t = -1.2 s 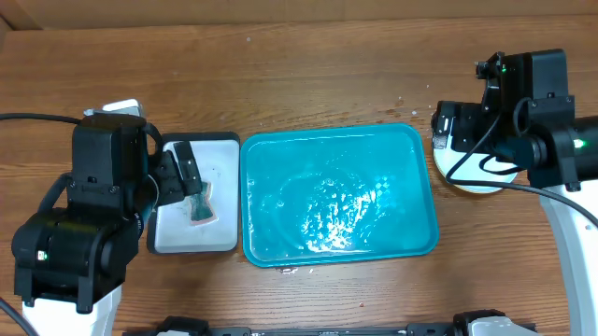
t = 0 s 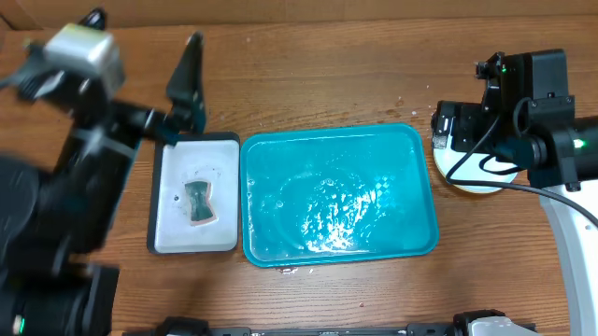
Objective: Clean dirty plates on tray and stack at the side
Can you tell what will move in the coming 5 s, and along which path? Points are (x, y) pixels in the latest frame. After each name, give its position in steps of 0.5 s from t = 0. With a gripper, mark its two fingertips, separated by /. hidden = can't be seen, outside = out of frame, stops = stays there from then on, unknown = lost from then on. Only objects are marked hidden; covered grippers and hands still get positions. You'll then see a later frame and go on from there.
robot's left gripper: (102, 18)/(192, 40) (114, 105)/(192, 121) (142, 174)/(205, 187) (148, 185)/(208, 197) (181, 192)/(228, 196) (184, 197)/(229, 199) stops
robot's right gripper: (433, 122)/(489, 126) (433, 122)/(489, 126) (433, 122)/(489, 126) (433, 122)/(489, 126) (433, 122)/(489, 126) (433, 122)/(489, 126) (433, 122)/(489, 126) (433, 122)/(489, 126) (469, 124)/(536, 126) (492, 200)/(560, 196) (451, 190)/(509, 174)

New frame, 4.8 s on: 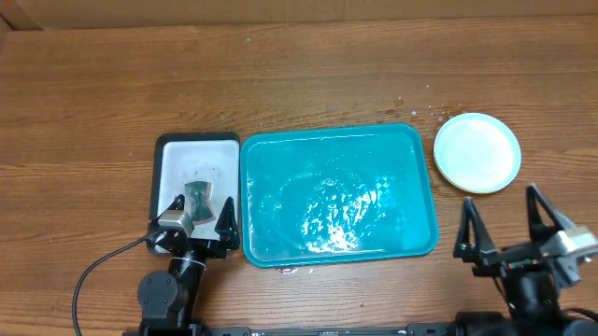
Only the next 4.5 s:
robot's right gripper: (465, 195)/(526, 182) (442, 188)/(494, 171) (434, 189)/(483, 172) (425, 191)/(468, 182) stops

